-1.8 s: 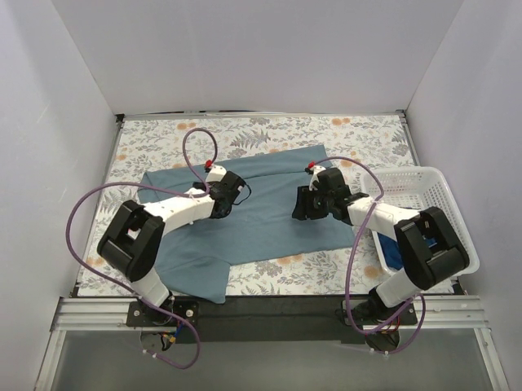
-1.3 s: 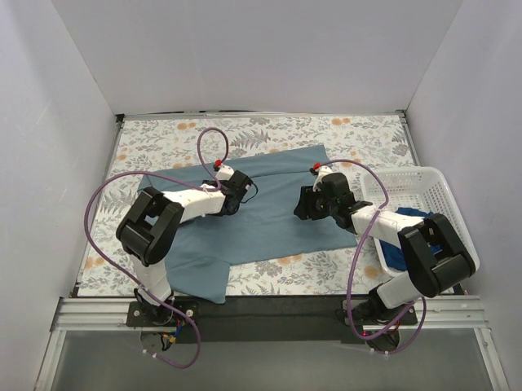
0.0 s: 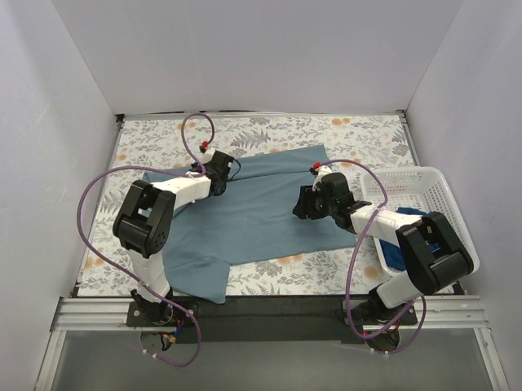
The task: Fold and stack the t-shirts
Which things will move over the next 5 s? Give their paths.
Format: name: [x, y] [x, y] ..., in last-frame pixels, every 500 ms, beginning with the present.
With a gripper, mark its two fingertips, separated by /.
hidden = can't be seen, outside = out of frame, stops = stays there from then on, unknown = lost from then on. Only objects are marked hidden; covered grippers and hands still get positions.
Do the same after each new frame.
robot's left gripper: [187, 188]/[188, 188] [183, 176]/[185, 176] [179, 173]/[191, 169] [181, 191]/[189, 186] [183, 191]/[189, 186] [189, 187]/[190, 186] [192, 188]/[193, 186] [204, 192]/[205, 191] [222, 202]/[223, 201] [216, 210]/[228, 200] [173, 225]/[188, 207]

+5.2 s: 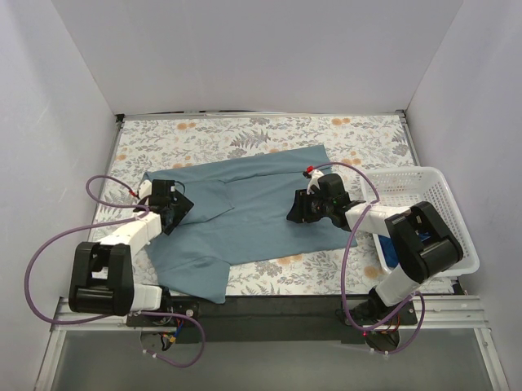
grey-blue t-shirt: [241, 217] [241, 217] [241, 217] [241, 217] [241, 213] [243, 203] [243, 199] [244, 196] stops
robot's left gripper: [175, 224]/[189, 207] [182, 217]/[192, 203] [179, 223]/[186, 212] [170, 216]/[178, 206] [177, 200]/[187, 191] [184, 173]/[196, 164] [160, 192]/[171, 181] [168, 238]/[176, 228] [166, 247]/[174, 235] [157, 242]/[167, 232] [159, 242]/[167, 234]
robot's right gripper: [287, 217]/[296, 215] [287, 217]/[295, 215] [287, 217]/[295, 215] [291, 210]/[300, 208] [301, 203]/[311, 202] [313, 178]/[323, 178] [300, 189]/[310, 188] [295, 226]/[304, 223] [300, 222]/[309, 221] stops

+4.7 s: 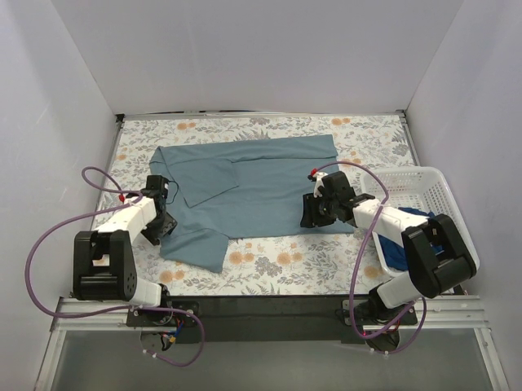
grey-blue t-shirt: [245, 195] [245, 195] [245, 195] [244, 195] [241, 198] [241, 198] [240, 198] [239, 196] [239, 191] [238, 183] [237, 180]
robot's left gripper: [158, 243]/[168, 234] [161, 239]/[166, 234] [163, 236]/[165, 234] [162, 237]/[163, 235] [155, 240]/[156, 238] [155, 239]/[156, 237] [155, 239]/[156, 237] [153, 234]/[155, 232] [152, 209]/[154, 207] [152, 200]/[154, 198] [154, 197]/[156, 195]
robot's right gripper: [301, 224]/[310, 222] [306, 221]/[316, 220] [332, 221]/[343, 222] [342, 224]/[352, 226] [340, 230]/[350, 231] [340, 230]/[350, 232] [340, 234]/[343, 234] [344, 227]/[344, 227] [339, 196]/[339, 196] [338, 182]/[338, 182] [338, 179]/[338, 179]

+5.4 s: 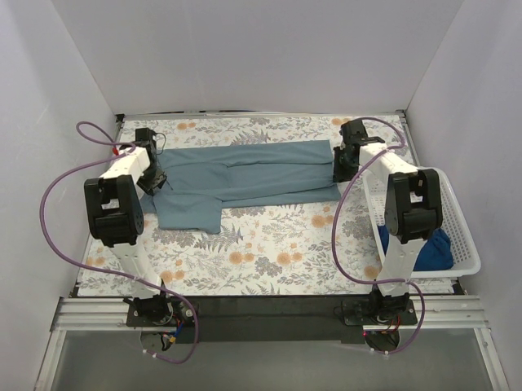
grey-blue t-shirt: [237, 179] [237, 179] [237, 179] [237, 179] [238, 178] [239, 176] [239, 176] [239, 176] [239, 176] [240, 183] [241, 193]
robot's left gripper: [151, 195]/[158, 189] [150, 215]/[166, 199] [167, 228]/[180, 214] [176, 230]/[181, 222] [176, 193]/[177, 192] [180, 164]/[181, 163] [181, 163]/[189, 153] [160, 167]/[169, 155] [151, 201]/[157, 192] [143, 217]/[148, 207] [140, 224]/[149, 206]
robot's right gripper: [335, 180]/[339, 181] [326, 190]/[337, 190] [309, 222]/[319, 221] [307, 223]/[318, 222] [305, 222]/[326, 218] [307, 226]/[329, 222] [308, 226]/[330, 222] [316, 201]/[330, 201] [323, 194]/[329, 195] [326, 210]/[333, 211] [311, 214]/[328, 210]

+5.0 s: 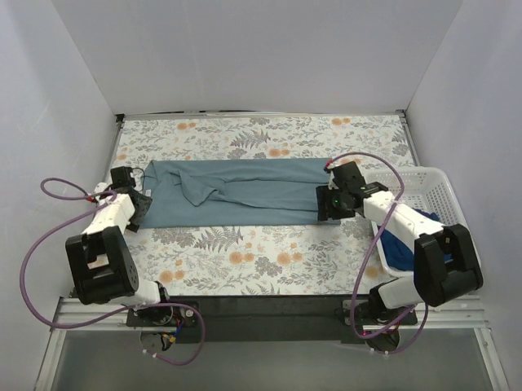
robot's left gripper: [138, 226]/[146, 210] [183, 209]/[201, 195] [195, 221]/[212, 209] [194, 222]/[211, 209] [194, 222]/[210, 210] [192, 225]/[209, 212] [176, 205]/[189, 191] [188, 203]/[195, 196] [197, 196]/[199, 194] [207, 183]/[208, 181] [210, 187]/[215, 180]
robot's right gripper: [319, 218]/[334, 217] [261, 202]/[277, 189] [243, 208]/[255, 194] [245, 205]/[258, 191] [259, 190]/[272, 175] [314, 182]/[331, 171] [290, 185]/[306, 179] [284, 219]/[298, 214] [285, 224]/[298, 220] stops

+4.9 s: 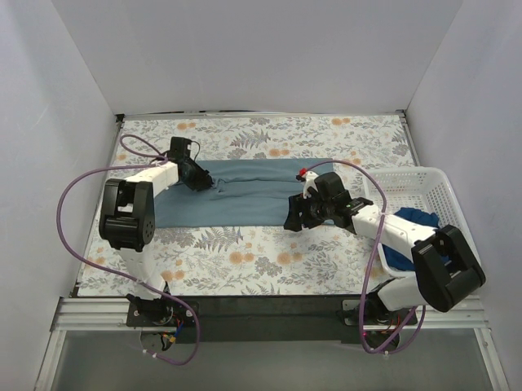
robot's left gripper: [210, 186]/[213, 182] [196, 171]/[204, 161] [168, 220]/[175, 210] [172, 233]/[178, 222] [174, 194]/[178, 188] [178, 191]/[182, 184] [184, 190]/[187, 185] [183, 189]/[184, 187] [181, 189]/[183, 187] [180, 188]/[181, 186] [177, 186]/[178, 185]
robot's right gripper: [284, 226]/[297, 221] [260, 207]/[272, 205] [275, 213]/[287, 214] [293, 220]/[306, 222] [274, 207]/[286, 207] [270, 208]/[282, 208] [251, 187]/[261, 185] [231, 179]/[237, 176] [225, 177]/[229, 175] [225, 180]/[226, 179] [228, 183]/[228, 183]

